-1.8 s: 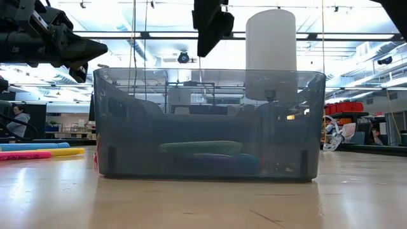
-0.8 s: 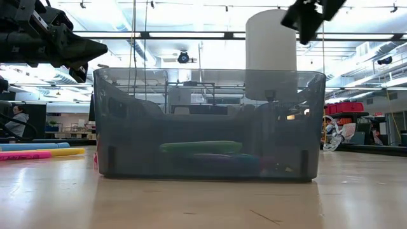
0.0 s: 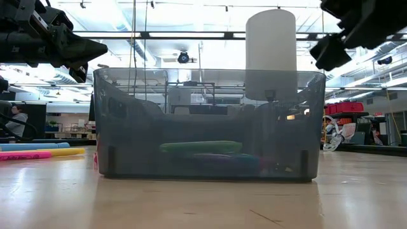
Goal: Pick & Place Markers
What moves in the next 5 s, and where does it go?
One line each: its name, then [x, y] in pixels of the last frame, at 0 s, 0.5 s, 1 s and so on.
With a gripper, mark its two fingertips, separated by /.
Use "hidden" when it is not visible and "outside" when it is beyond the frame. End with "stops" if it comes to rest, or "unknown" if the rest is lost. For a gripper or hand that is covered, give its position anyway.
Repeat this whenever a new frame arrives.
robot's left gripper: [107, 49]/[106, 48] [107, 49]/[106, 47] [107, 49]/[106, 47] [107, 49]/[106, 47] [107, 49]/[106, 47] [107, 49]/[106, 47] [107, 49]/[106, 48] [107, 49]/[106, 48] [107, 49]/[106, 48] [105, 28]/[105, 26] [98, 20]/[97, 14]
robot's right gripper: [343, 49]/[317, 67] [329, 57]/[311, 73] [309, 67]/[301, 79] [302, 79]/[302, 86] [306, 81]/[312, 86] [310, 72]/[317, 77] stops

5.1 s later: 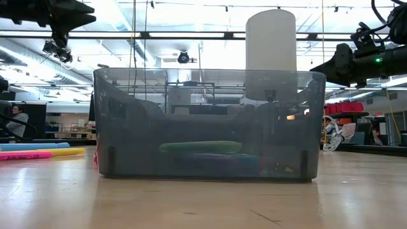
robot's left gripper: [96, 18]/[94, 10] [93, 3]/outside outside outside outside [89, 20]/[103, 7] [70, 36]/[87, 29] [62, 42]/[80, 38] [67, 48]/[84, 46] [54, 69]/[74, 69] [43, 92]/[62, 94]

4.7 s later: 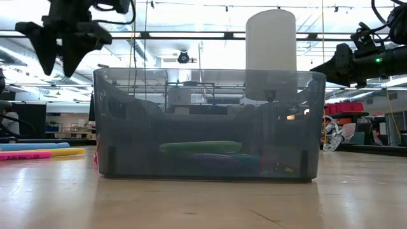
light blue marker: [33, 148] [33, 148] [33, 148] [33, 148] [33, 148] [34, 148] [36, 148] [36, 148] [40, 130] [37, 107] [32, 83]
robot's left gripper: [48, 77]/[68, 79] [45, 102]/[65, 104] [38, 120]/[58, 124] [49, 135]/[68, 139] [43, 149]/[64, 152] [43, 151]/[62, 153] [48, 152]/[60, 153] [50, 152]/[57, 153] [59, 137]/[65, 137] [65, 101]/[68, 100] [53, 82]/[53, 79]

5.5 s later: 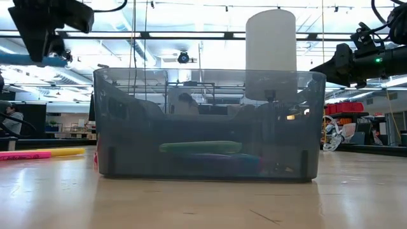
light blue marker: [27, 60] [50, 56] [74, 53] [97, 50] [137, 53] [169, 58] [182, 70] [186, 91] [190, 111] [191, 124] [190, 132]
robot's left gripper: [43, 66]/[41, 62] [42, 61]/[39, 58] [66, 59]/[63, 55] [116, 55]/[114, 52] [156, 56]/[155, 53] [186, 63]/[186, 60] [197, 78]/[197, 76] [207, 96]/[207, 95] [202, 122]/[203, 122] [201, 142]/[201, 143] [200, 147]/[199, 149]

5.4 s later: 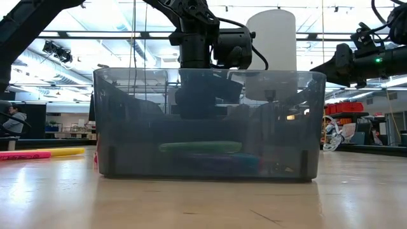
light blue marker: [189, 139] [189, 147] stops
robot's left gripper: [200, 148]/[199, 150] [208, 141]/[208, 141] [207, 128]/[207, 127] [205, 101]/[208, 95] [199, 79]/[207, 69] [190, 79]/[195, 68] [167, 82]/[166, 72] [146, 85]/[135, 80] [123, 96]/[102, 96] [114, 96]/[92, 97] [117, 96]/[88, 97]

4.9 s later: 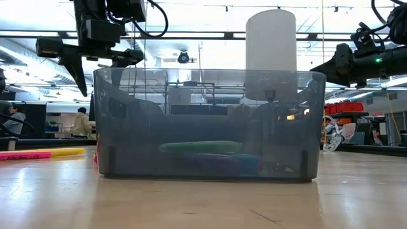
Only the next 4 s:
robot's left gripper: [117, 96]/[88, 97] [116, 102]/[87, 104] [117, 114]/[87, 117] [123, 125]/[94, 128] [117, 140]/[86, 144] [120, 149]/[89, 154] [117, 151]/[88, 154] [108, 152]/[90, 154] [103, 153]/[93, 154]

